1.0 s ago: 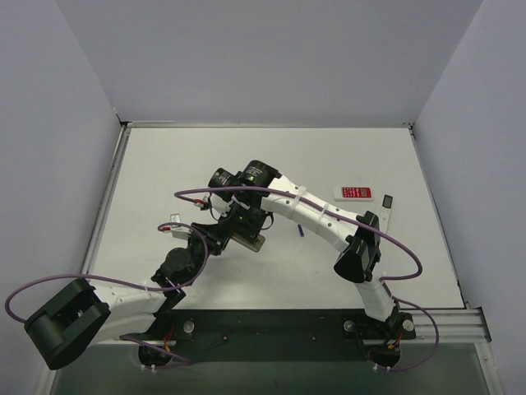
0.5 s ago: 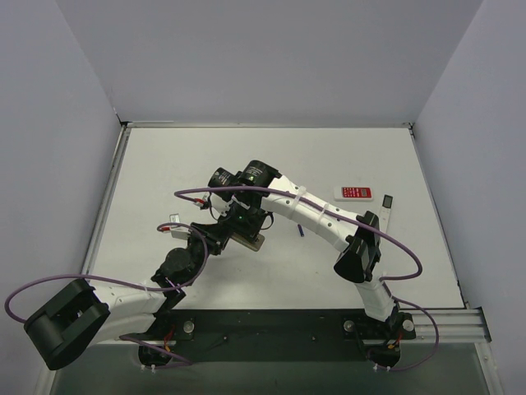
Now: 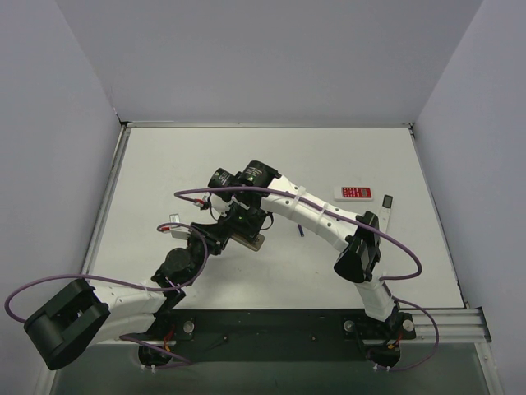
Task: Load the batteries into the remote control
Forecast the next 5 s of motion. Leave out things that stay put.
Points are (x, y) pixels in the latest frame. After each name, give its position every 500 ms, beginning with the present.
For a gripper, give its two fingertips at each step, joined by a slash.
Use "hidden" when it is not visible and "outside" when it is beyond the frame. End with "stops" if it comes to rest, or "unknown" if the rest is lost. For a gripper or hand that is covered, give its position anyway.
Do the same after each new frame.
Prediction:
white remote with beige back: (242, 234) (242, 234) (240, 232) (238, 229) (237, 229) (236, 228) (237, 235) (225, 225) (193, 222) (176, 220) (174, 220)
robot's left gripper: (234, 223)/(235, 220) (235, 224)/(235, 220) (234, 221)/(234, 217) (231, 218)/(231, 215) (231, 218)/(230, 215) (229, 217)/(228, 214) (229, 225)/(230, 222) (223, 211)/(229, 208) (186, 211)/(194, 212) (171, 210)/(178, 212) (173, 206)/(193, 212)
robot's right gripper: (251, 241)/(253, 236) (248, 244)/(254, 232) (259, 232)/(275, 220) (247, 230)/(261, 226) (247, 233)/(254, 233) (247, 232)/(250, 232) (281, 207)/(300, 202) (349, 211)/(380, 211) (365, 218)/(398, 222) (367, 220)/(400, 223) (368, 221)/(402, 224)

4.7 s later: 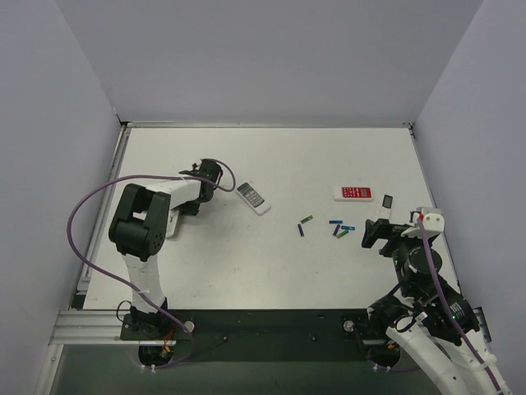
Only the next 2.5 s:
robot's left gripper: (170, 208)/(181, 213) (180, 210)/(203, 214) (158, 199)/(183, 190) (122, 210)/(148, 200) (118, 220)/(144, 208) (116, 220)/(143, 207)
robot's right gripper: (368, 220)/(401, 224) (372, 222)/(405, 226) (388, 223)/(423, 230) (399, 225)/(434, 236) stops

